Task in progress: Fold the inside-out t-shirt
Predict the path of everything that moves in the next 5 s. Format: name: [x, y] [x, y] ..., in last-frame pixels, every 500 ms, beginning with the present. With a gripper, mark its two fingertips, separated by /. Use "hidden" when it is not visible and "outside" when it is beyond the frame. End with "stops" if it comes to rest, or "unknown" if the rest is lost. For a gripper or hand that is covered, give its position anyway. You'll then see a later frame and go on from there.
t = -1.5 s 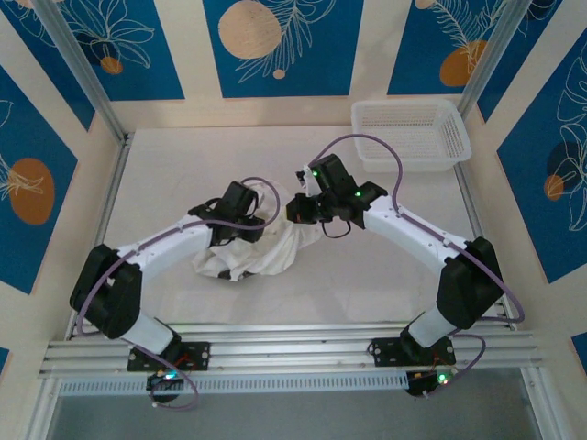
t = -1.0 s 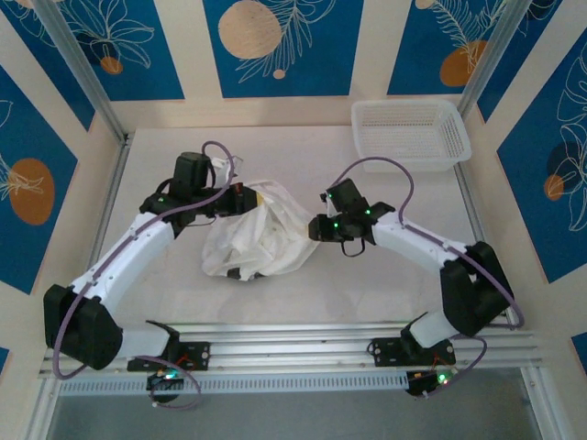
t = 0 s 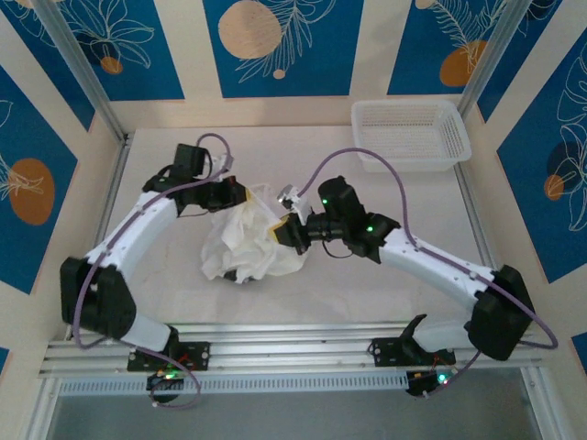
white t-shirt: [253, 236] [257, 242] [261, 248] [264, 251] [267, 250] [267, 250] [265, 251] [265, 251] [267, 251] [269, 251] [273, 251]
robot's left gripper: [246, 197]/[246, 197] [215, 198]/[233, 195] [270, 240]/[282, 244] [267, 239]/[269, 240] [270, 216]/[270, 216] [274, 221]/[274, 221] [267, 219]/[267, 219] [243, 217]/[252, 217] [258, 244]/[273, 246] [282, 236]/[282, 236] [289, 241]/[289, 241]
robot's right gripper: [270, 232]/[271, 232] [287, 231]/[287, 231] [283, 234]/[284, 234] [283, 235]/[284, 234] [314, 236]/[319, 236] [287, 242]/[299, 226] [279, 240]/[280, 239] [293, 241]/[293, 240] [297, 227]/[298, 227] [312, 223]/[312, 222] [324, 226]/[330, 223]

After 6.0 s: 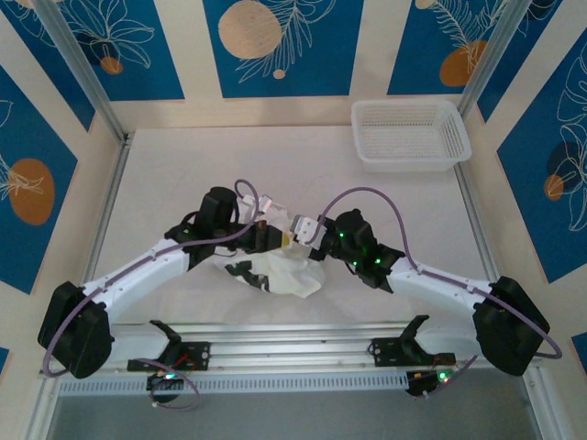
robot's left gripper: [287, 241]/[288, 241] [259, 222]/[267, 221] [279, 239]/[282, 240] [294, 232]/[310, 236] [294, 222]/[294, 222] [290, 230]/[290, 230] [291, 234]/[291, 234] [284, 232]/[284, 232] [285, 233]/[285, 233] [274, 230]/[274, 230] [261, 235]/[270, 236]
robot's right gripper: [295, 228]/[295, 228] [304, 224]/[304, 223] [301, 221]/[301, 220] [300, 221]/[300, 221] [302, 220]/[302, 220] [322, 219]/[329, 219] [303, 253]/[317, 252] [336, 258]/[337, 258] [307, 240]/[319, 250] [331, 256]/[332, 257] [331, 244]/[332, 245]

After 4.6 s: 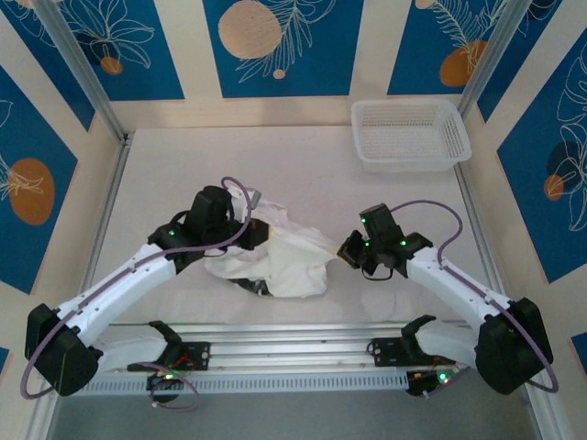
white t-shirt: [272, 252] [273, 252] [270, 254] [272, 245] [297, 250] [312, 257] [313, 256] [304, 250] [297, 242] [305, 241] [305, 241]
robot's left gripper: [269, 229]/[269, 229] [265, 234]/[276, 237] [276, 241]/[292, 242] [289, 221]/[289, 221] [347, 188]/[355, 191] [243, 207]/[260, 206] [244, 245]/[259, 240] [226, 209]/[226, 209] [215, 210]/[215, 210] [229, 203]/[235, 201] [288, 230]/[302, 233]
robot's right gripper: [341, 255]/[341, 255] [322, 243]/[322, 244] [298, 256]/[298, 256] [322, 243]/[323, 243] [384, 235]/[385, 236] [366, 225]/[378, 233] [276, 242]/[294, 239] [290, 218]/[291, 217] [324, 219]/[325, 219] [321, 181]/[322, 181] [300, 192]/[301, 191]

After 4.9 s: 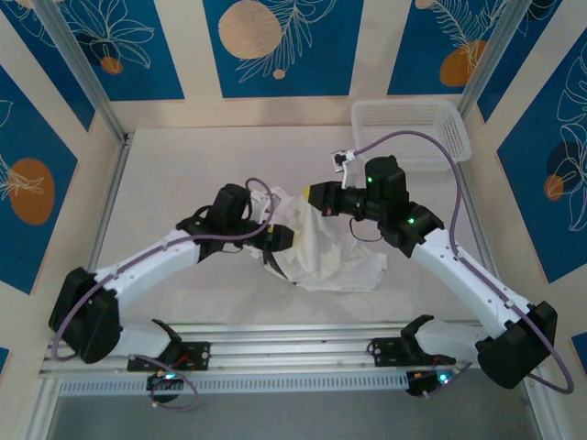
robot's left gripper: [280, 235]/[295, 239] [301, 220]/[301, 220] [287, 210]/[287, 210] [286, 210]/[286, 210] [255, 209]/[270, 211] [278, 238]/[295, 238] [270, 221]/[290, 228] [286, 230]/[299, 234] [303, 205]/[303, 205] [301, 205]/[301, 205] [293, 210]/[293, 210]
robot's right gripper: [304, 191]/[305, 191] [313, 188]/[314, 188] [334, 204]/[343, 207] [275, 236]/[283, 233] [305, 258]/[305, 258] [307, 275]/[307, 275] [310, 273]/[311, 273] [313, 272]/[314, 272] [322, 296]/[327, 295] [319, 232]/[338, 222] [311, 210]/[312, 209]

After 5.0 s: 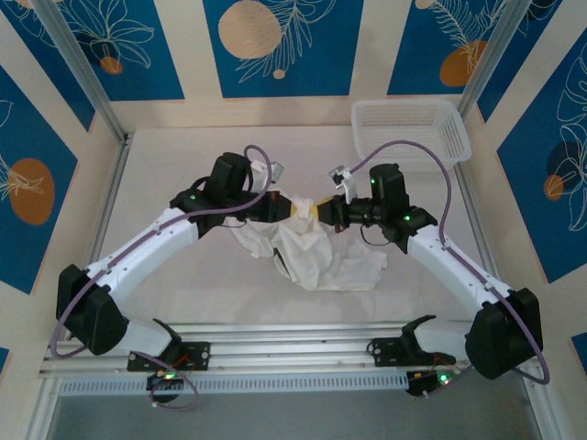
robot's left gripper: [294, 210]/[294, 210] [278, 212]/[288, 212] [268, 221]/[272, 224] [282, 234]/[294, 238] [283, 232]/[283, 232] [275, 215]/[275, 215] [278, 218]/[278, 218] [273, 221]/[273, 221] [272, 221]/[272, 221] [255, 220]/[257, 220] [244, 228]/[256, 229]
robot's right gripper: [312, 209]/[312, 209] [311, 216]/[311, 216] [307, 215]/[307, 214] [301, 221]/[301, 221] [301, 221]/[301, 221] [322, 235]/[330, 234] [278, 235]/[291, 219] [297, 224]/[302, 218] [288, 238]/[295, 228] [296, 227]/[296, 226] [289, 219]/[290, 219]

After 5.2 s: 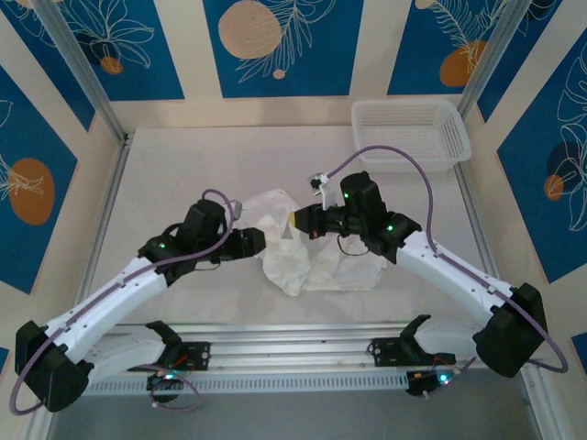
robot's left gripper: [249, 244]/[264, 241] [263, 244]/[276, 232] [275, 233]/[275, 233] [274, 216]/[274, 216] [213, 245]/[213, 245] [193, 241]/[209, 232] [211, 245]/[234, 240] [226, 234]/[226, 234] [210, 230]/[222, 223] [166, 210]/[181, 204] [168, 228]/[183, 222]
robot's right gripper: [291, 217]/[291, 216] [290, 219]/[290, 219] [299, 208]/[300, 208] [303, 194]/[314, 197] [273, 233]/[287, 230] [282, 247]/[298, 243] [276, 247]/[292, 241] [309, 259]/[310, 258] [295, 253]/[306, 244] [225, 251]/[229, 247] [222, 259]/[226, 255]

